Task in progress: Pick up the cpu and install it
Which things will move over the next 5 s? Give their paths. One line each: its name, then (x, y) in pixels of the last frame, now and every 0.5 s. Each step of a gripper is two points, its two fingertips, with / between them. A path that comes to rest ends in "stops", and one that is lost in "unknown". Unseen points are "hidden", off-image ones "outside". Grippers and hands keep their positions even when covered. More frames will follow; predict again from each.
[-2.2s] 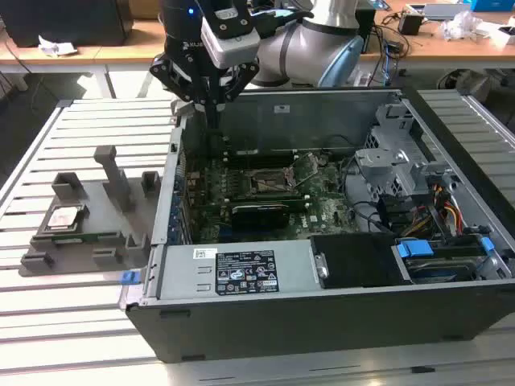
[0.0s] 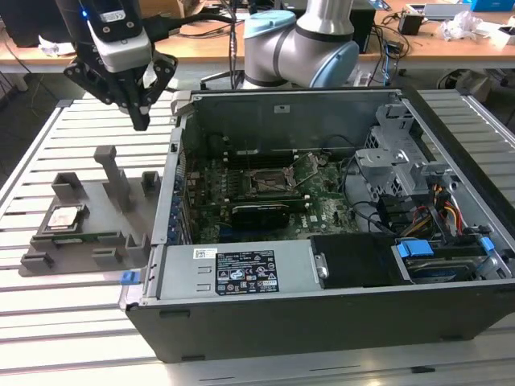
gripper: (147, 135)/(146, 135) (132, 136)/(132, 136) (114, 136)/(114, 136) (98, 136)/(98, 136) (78, 136)/(77, 136) (51, 137)/(50, 137) (29, 138)/(29, 138) (11, 139)/(11, 139) outside outside outside

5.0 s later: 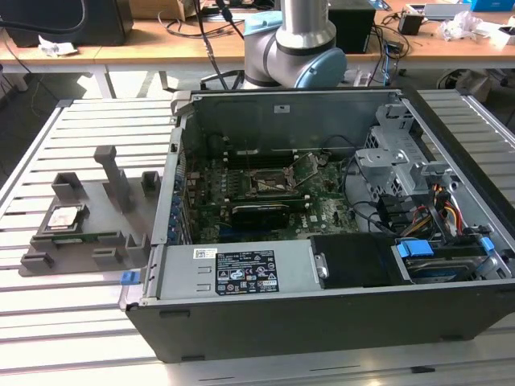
gripper: outside outside outside outside (2, 140)/outside (8, 138)/outside (4, 145)/outside (4, 145)/outside (6, 146)/outside (9, 150)/outside (11, 152)/outside

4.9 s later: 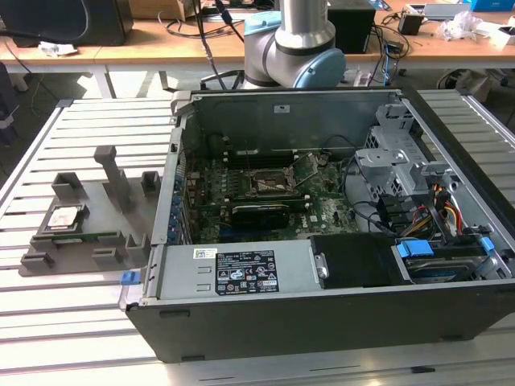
gripper: (10, 152)/outside (13, 155)/outside (15, 158)/outside (18, 163)/outside (20, 166)/outside (25, 173)/outside (27, 175)/outside (28, 178)/outside (30, 180)/outside (32, 183)/outside (33, 185)/outside

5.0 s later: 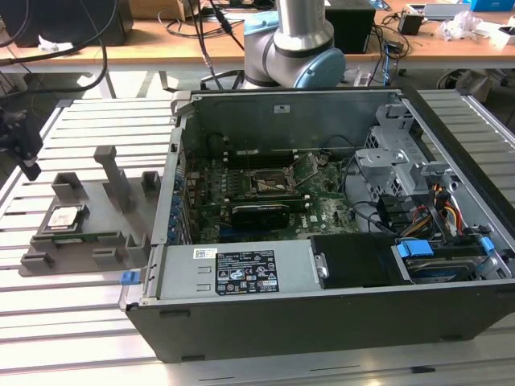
gripper: (33, 185)/outside (35, 187)/outside (36, 189)/outside (38, 192)/outside (40, 195)/(2, 197) (42, 197)/(4, 199) (44, 199)/(6, 202) (45, 201)/(8, 204) (46, 203)/(9, 205) (48, 205)/(11, 207) (49, 207)/(12, 209)

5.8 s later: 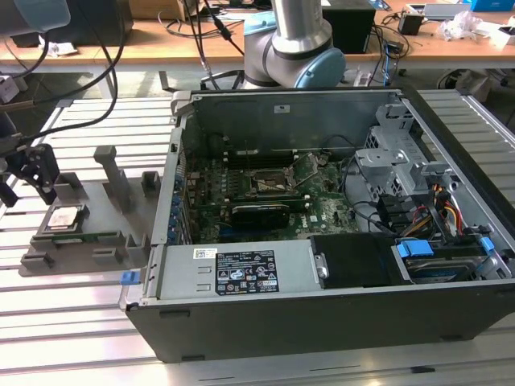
gripper: (50, 209)/(14, 211) (51, 210)/(15, 212) (52, 211)/(16, 214) (53, 213)/(17, 215) (54, 214)/(18, 216) (55, 215)/(19, 218) (56, 217)/(21, 220) (57, 218)/(22, 221) (57, 219)/(22, 222) stops

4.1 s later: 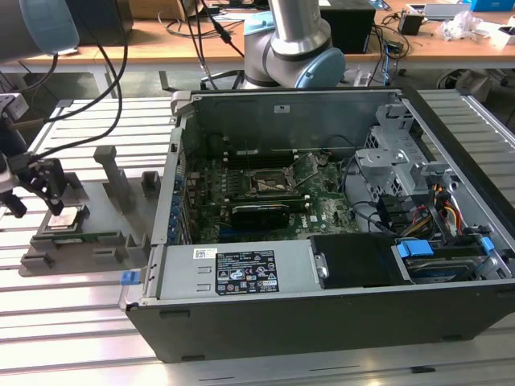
gripper: (58, 219)/(23, 222) (58, 220)/(23, 223) (59, 222)/(24, 224) (60, 223)/(25, 225) (61, 224)/(27, 226) (63, 224)/(28, 227) (69, 221)/(34, 224) (76, 219)/(42, 223) (78, 220)/(44, 224) (80, 220)/(47, 224) (81, 222)/(48, 226)

